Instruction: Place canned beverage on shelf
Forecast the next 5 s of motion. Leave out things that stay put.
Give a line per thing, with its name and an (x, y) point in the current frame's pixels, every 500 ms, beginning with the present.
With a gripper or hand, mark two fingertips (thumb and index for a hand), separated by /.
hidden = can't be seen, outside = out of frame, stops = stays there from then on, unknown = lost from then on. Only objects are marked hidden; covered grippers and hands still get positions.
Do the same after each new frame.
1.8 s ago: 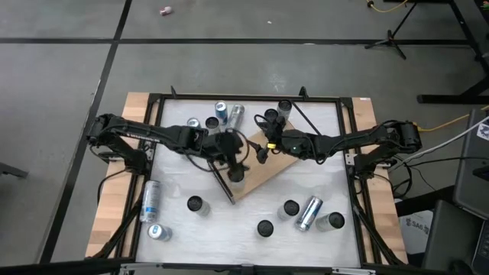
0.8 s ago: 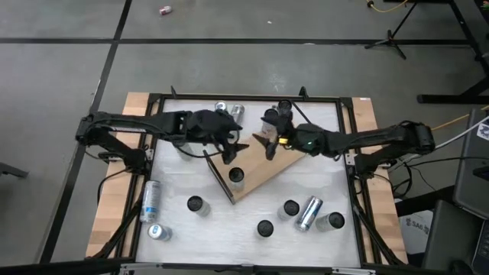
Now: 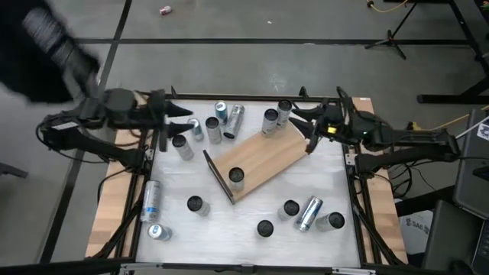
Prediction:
robot's left gripper: (194, 114)/(195, 126) (180, 123)/(180, 134) (183, 129)/(183, 139) stops
robot's right gripper: (289, 117)/(292, 111) (309, 118)/(311, 111) (315, 121)/(317, 114) (312, 124)/(314, 116) (312, 137)/(312, 116) (313, 139)/(312, 120) (306, 150)/(301, 130) (293, 182)/(285, 161) (296, 196)/(291, 175) (287, 211)/(286, 189) (285, 216)/(285, 195)

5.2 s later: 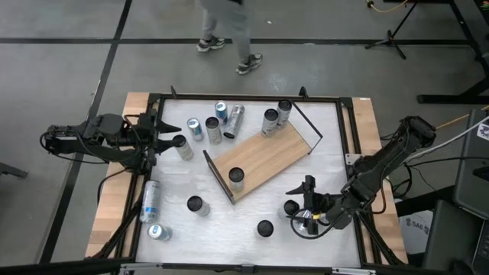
clear jar with black lid: (288, 210) (288, 210) (288, 209) (287, 207) (286, 205) (281, 192) (270, 167) (267, 153) (264, 158) stops
robot's left gripper: (183, 130)/(183, 141) (183, 130)/(183, 141) (183, 130)/(183, 141) (183, 130)/(183, 141) (183, 130)/(183, 141) (183, 130)/(183, 141) (183, 130)/(183, 141) (188, 130)/(189, 141) (198, 120)/(201, 130) (207, 122)/(210, 132) (212, 123)/(216, 133)
robot's right gripper: (286, 216)/(286, 195) (287, 219)/(287, 199) (285, 220)/(285, 200) (285, 217)/(285, 203) (286, 216)/(285, 201) (277, 200)/(273, 185) (270, 174)/(265, 159) (267, 159)/(262, 146) (264, 165)/(258, 153) (261, 164)/(255, 152) (262, 165)/(254, 150)

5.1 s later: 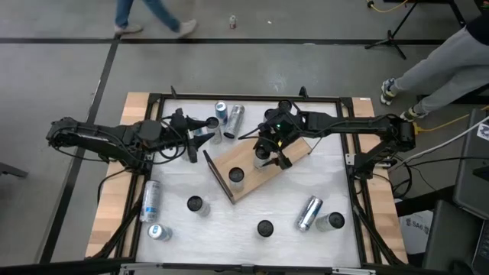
human hand: outside (220, 12)/(225, 13) (230, 24)/(235, 26) outside outside outside outside outside outside outside outside
robot's left gripper: (212, 123)/(216, 133) (220, 126)/(223, 136) (230, 122)/(233, 133) (233, 110)/(237, 119) (238, 107)/(242, 118) (260, 101)/(266, 116) (275, 118)/(281, 136) (265, 135)/(270, 153) (262, 137)/(267, 155) (264, 144)/(269, 160) (264, 144)/(269, 161)
robot's right gripper: (262, 165)/(254, 149) (263, 162)/(255, 144) (280, 159)/(272, 139) (307, 157)/(299, 136) (315, 160)/(308, 139) (310, 163)/(304, 142) stops

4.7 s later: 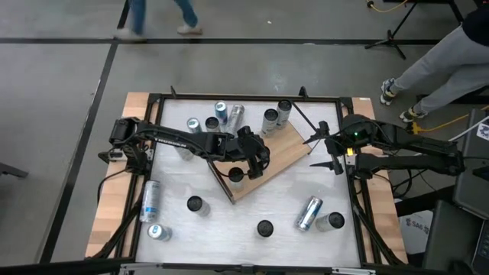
clear jar with black lid: (261, 158) (261, 158) (261, 157) (260, 142) (258, 131) stops
robot's left gripper: (264, 144)/(269, 160) (264, 145)/(269, 160) (265, 145)/(269, 157) (262, 128)/(267, 138) (258, 119)/(264, 129) (258, 118)/(264, 129) (258, 118)/(265, 130) (258, 118)/(265, 130) (258, 118)/(265, 130) (257, 116)/(266, 131) (255, 111)/(265, 127)

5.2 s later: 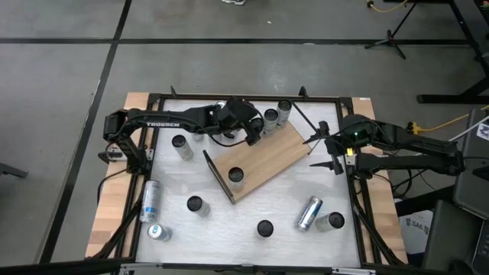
blue and silver beverage can: (222, 112) hidden (222, 112) (222, 112) (222, 112) (222, 112) (222, 112) (222, 112) (222, 112) (222, 112) (225, 100)
robot's left gripper: (255, 109)/(264, 125) (252, 90)/(263, 107) (230, 94)/(244, 105) (223, 106)/(237, 115) (220, 106)/(234, 114) (214, 100)/(229, 106) (215, 104)/(229, 111) (216, 104)/(231, 110) (215, 105)/(228, 112) (217, 106)/(227, 110) (221, 101)/(230, 104)

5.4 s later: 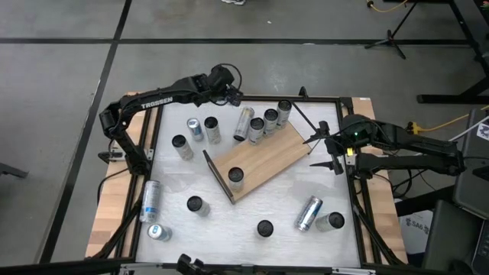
blue and silver beverage can: (228, 90) (236, 78) (254, 96) (258, 117) (260, 131) (261, 143) hidden hidden hidden hidden hidden
robot's left gripper: (225, 86)/(234, 90) (233, 72)/(243, 76) (248, 89)/(257, 95) (253, 112)/(262, 119) (256, 135)/(265, 142) (257, 143)/(266, 150) (260, 150)/(268, 157) stops

